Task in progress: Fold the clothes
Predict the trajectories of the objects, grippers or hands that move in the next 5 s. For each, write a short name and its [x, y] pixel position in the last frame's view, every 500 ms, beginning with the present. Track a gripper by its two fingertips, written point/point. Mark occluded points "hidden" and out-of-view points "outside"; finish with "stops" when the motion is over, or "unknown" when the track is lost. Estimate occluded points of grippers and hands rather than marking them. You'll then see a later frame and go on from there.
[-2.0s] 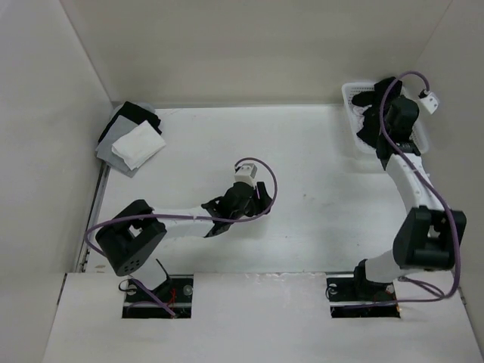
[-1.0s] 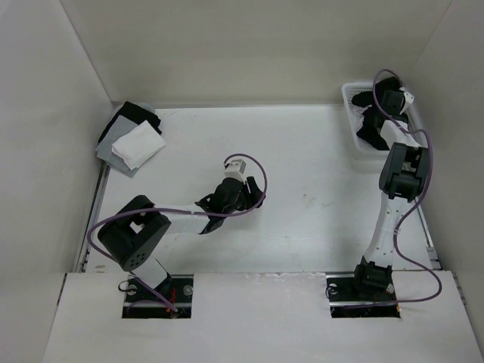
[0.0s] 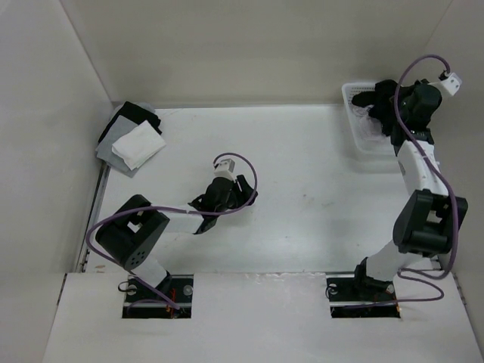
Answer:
black tank top: [385, 104] [305, 171] [274, 177] [280, 165] [284, 172] [270, 173] [251, 192] [248, 200] [247, 198] [243, 193] [241, 190]
robot's left gripper: [246, 193]/[257, 192] [226, 188]/[236, 184] [194, 183]/[201, 175] [198, 180]/[205, 173] [215, 187]/[223, 180] [244, 188]/[253, 183] [197, 175]/[205, 168] [204, 197]/[212, 192] [223, 214]/[226, 213] [220, 196]/[222, 196] [205, 186]/[206, 185]
robot's right gripper: [401, 87]/[401, 87] [365, 65]/[365, 65] [291, 116]/[291, 116] [284, 58]/[284, 58] [327, 145]/[327, 145] [330, 151]/[330, 151] [229, 210]/[235, 209] [282, 193]/[285, 193] [283, 197]/[283, 197] [272, 199]/[282, 199] [284, 199]/[293, 202]

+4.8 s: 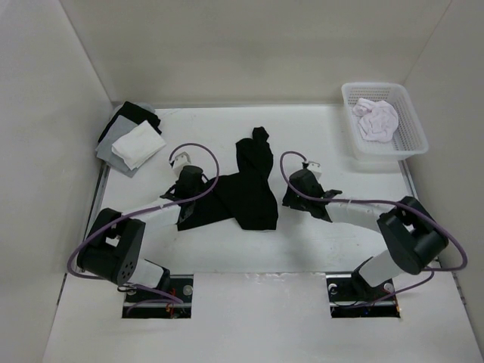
black tank top: [239, 191] [246, 189] [250, 188] [250, 188] [250, 188] [250, 188] [251, 187] [253, 186] [253, 186] [253, 180] [247, 181]
robot's left gripper: [205, 186]/[206, 185] [206, 186]/[208, 185] [204, 184]/[213, 180] [181, 222]/[187, 217] [180, 234]/[187, 228] [186, 228]/[190, 225] [189, 220]/[191, 219] [191, 202]/[192, 201] [193, 204]/[194, 204] [192, 195]/[194, 195] [110, 114]/[111, 113]
robot's right gripper: [284, 199]/[293, 202] [272, 191]/[272, 191] [292, 171]/[298, 174] [282, 176]/[282, 176] [279, 178]/[279, 178] [277, 181]/[277, 181] [280, 180]/[285, 181] [296, 209]/[303, 211] [294, 214]/[298, 215] [298, 202]/[298, 202] [408, 114]/[408, 114]

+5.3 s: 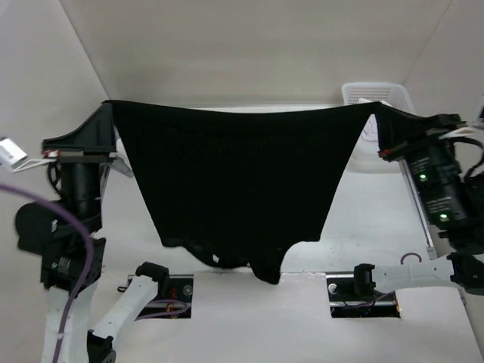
black tank top: [242, 181] [246, 168] [249, 155] [252, 151] [245, 204] [252, 177] [256, 163] stops
robot's left gripper: [110, 102]/[111, 101] [171, 88]/[172, 86] [146, 50]/[148, 48] [180, 179]/[182, 178] [178, 203]/[179, 202] [197, 125]/[199, 124] [190, 150]/[196, 144] [192, 188]/[197, 182] [197, 184]/[198, 181] stops
robot's right gripper: [376, 100]/[376, 100] [325, 75]/[325, 75] [355, 25]/[355, 25] [312, 195]/[312, 195] [298, 243]/[298, 243] [325, 146]/[325, 146] [305, 147]/[309, 150] [299, 185]/[300, 185] [306, 197]/[312, 202] [305, 196]/[309, 200] [306, 194]/[310, 199]

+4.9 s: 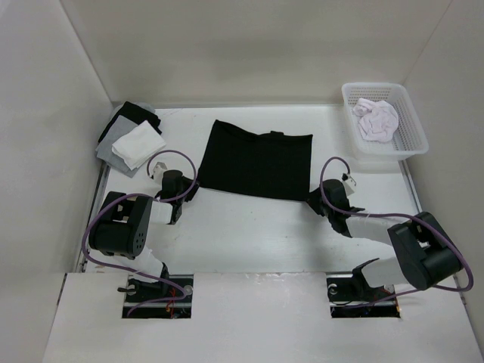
black tank top: [256, 163] [256, 163] [256, 168] [250, 188] [239, 211] [250, 198] [250, 168] [251, 176] [251, 180] stops
robot's left gripper: [197, 183]/[198, 181] [197, 183]/[198, 181] [193, 168]/[193, 167] [153, 135]/[154, 135] [160, 164]/[161, 163] [189, 157]/[190, 156] [193, 131]/[194, 129] [190, 164]/[191, 162] [187, 183]/[188, 181] [185, 187]/[188, 183] [239, 185]/[243, 182]
robot's right gripper: [306, 195]/[309, 198] [305, 196]/[307, 198] [307, 182]/[307, 182] [348, 143]/[348, 143] [316, 197]/[316, 197] [311, 169]/[311, 169] [299, 131]/[299, 131] [306, 166]/[306, 166] [311, 183]/[311, 183] [309, 178]/[315, 183] [317, 167]/[320, 170]

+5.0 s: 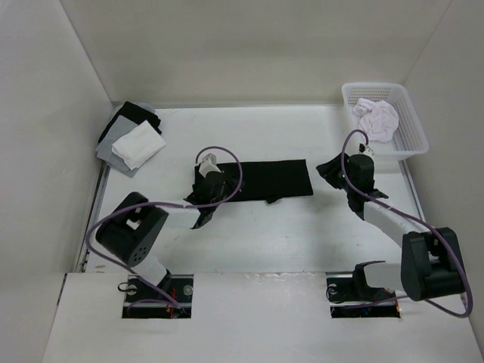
black tank top: [253, 181] [244, 182] [239, 182] [246, 183] [262, 185] [252, 185] [247, 185] stops
robot's left gripper: [239, 184]/[243, 181] [216, 186]/[219, 183] [217, 180]/[221, 177] [216, 181]/[220, 179] [228, 186]/[231, 183] [194, 175]/[197, 172] [190, 179]/[193, 175] [238, 185]/[242, 183] [227, 194]/[231, 191] [199, 181]/[207, 176] [181, 196]/[191, 190]
robot's right gripper: [317, 167]/[322, 171] [302, 181]/[310, 187] [289, 184]/[294, 189] [294, 188]/[294, 188] [313, 170]/[313, 170] [250, 171]/[250, 171] [222, 187]/[229, 185] [269, 187]/[269, 187] [267, 189]/[269, 190] [293, 155]/[299, 157] [314, 168]/[321, 172]

